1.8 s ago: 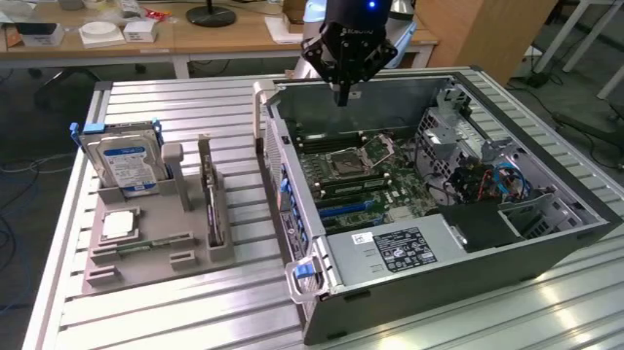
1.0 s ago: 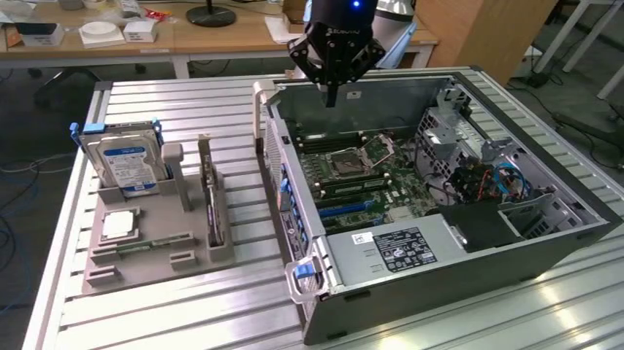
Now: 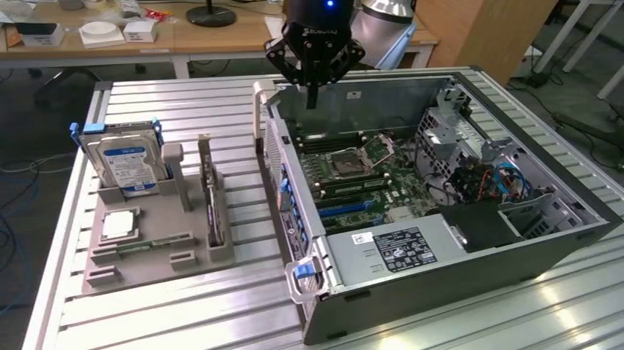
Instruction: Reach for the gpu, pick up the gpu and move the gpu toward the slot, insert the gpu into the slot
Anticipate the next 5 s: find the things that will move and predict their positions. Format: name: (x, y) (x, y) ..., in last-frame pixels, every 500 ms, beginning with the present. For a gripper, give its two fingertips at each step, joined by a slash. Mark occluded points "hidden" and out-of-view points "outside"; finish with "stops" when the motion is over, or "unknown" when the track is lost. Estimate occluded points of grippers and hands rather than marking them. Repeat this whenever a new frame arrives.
gripper: (309, 106)/(309, 106) (301, 107)/(301, 107) (294, 107)/(293, 107) (286, 108)/(285, 108) (278, 109)/(277, 109) (261, 111)/(261, 111) (251, 112)/(251, 112) (241, 113)/(241, 113) (232, 114)/(232, 114) (224, 114)/(224, 114) (215, 115)/(215, 115)

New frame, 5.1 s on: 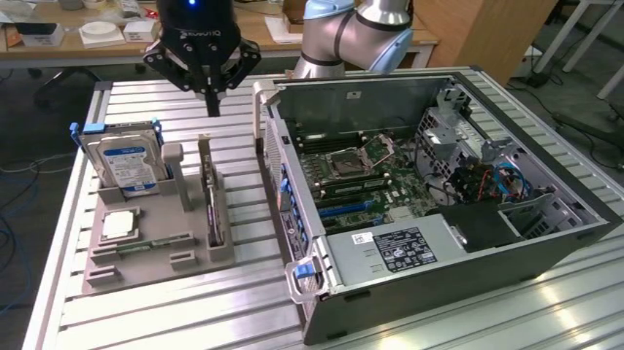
gripper: (214, 115)/(213, 115) (205, 116)/(205, 116) (198, 117)/(197, 117) (193, 118)/(193, 118) (193, 118)/(193, 118) (193, 118)/(193, 118) (197, 117)/(190, 118) (204, 117)/(182, 118) (209, 116)/(175, 118) (208, 123)/(174, 125) (209, 134)/(175, 137)

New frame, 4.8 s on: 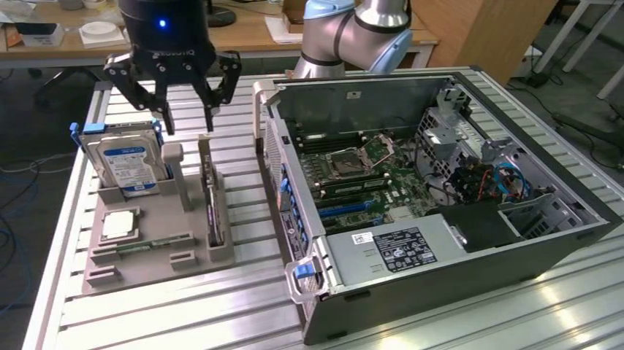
gripper: (209, 129)/(175, 133) (211, 139)/(177, 143) (213, 151)/(179, 155) (215, 159)/(181, 163) (217, 165)/(184, 169) (224, 168)/(191, 172) (224, 168)/(192, 172) (224, 170)/(193, 174) (225, 174)/(194, 178) (225, 178)/(195, 182) (226, 182)/(196, 186)

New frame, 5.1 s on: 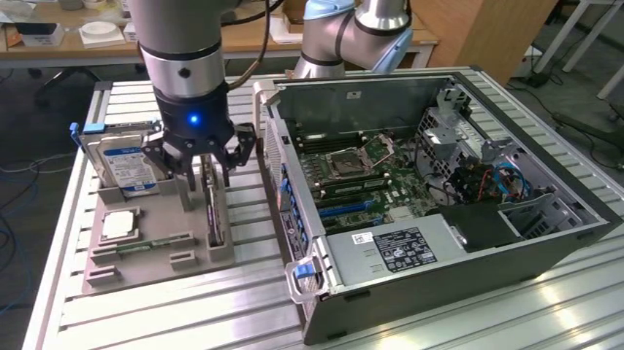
gripper: (226, 183)/(196, 186) (227, 186)/(197, 190) (225, 190)/(196, 194) (226, 194)/(197, 198) (226, 197)/(198, 201) (227, 200)/(199, 204) stops

